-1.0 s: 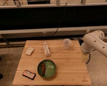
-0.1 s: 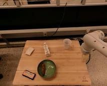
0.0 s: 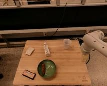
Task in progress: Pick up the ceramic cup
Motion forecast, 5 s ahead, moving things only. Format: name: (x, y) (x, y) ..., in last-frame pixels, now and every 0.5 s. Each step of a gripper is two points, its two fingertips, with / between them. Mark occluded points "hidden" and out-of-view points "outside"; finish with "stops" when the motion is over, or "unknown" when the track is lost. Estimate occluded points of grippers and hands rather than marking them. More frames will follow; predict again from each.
robot's right gripper: (83, 61)/(79, 49) (83, 61)/(79, 49) (81, 56)/(77, 45) (80, 53)/(76, 43) (78, 52)/(74, 41) (77, 51)/(72, 41) (75, 51)/(70, 41) (74, 51)/(68, 42) (73, 51)/(68, 42) (73, 51)/(67, 43) (73, 52)/(67, 43)

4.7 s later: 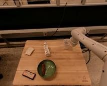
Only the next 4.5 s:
robot's right gripper: (73, 51)/(67, 43) (73, 52)/(67, 43) (72, 52)/(67, 43) (72, 52)/(66, 43) (71, 52)/(66, 44) (70, 51)/(66, 45) (68, 48)/(68, 47) (68, 47)/(68, 47) (68, 46)/(68, 46) (68, 46)/(68, 45)

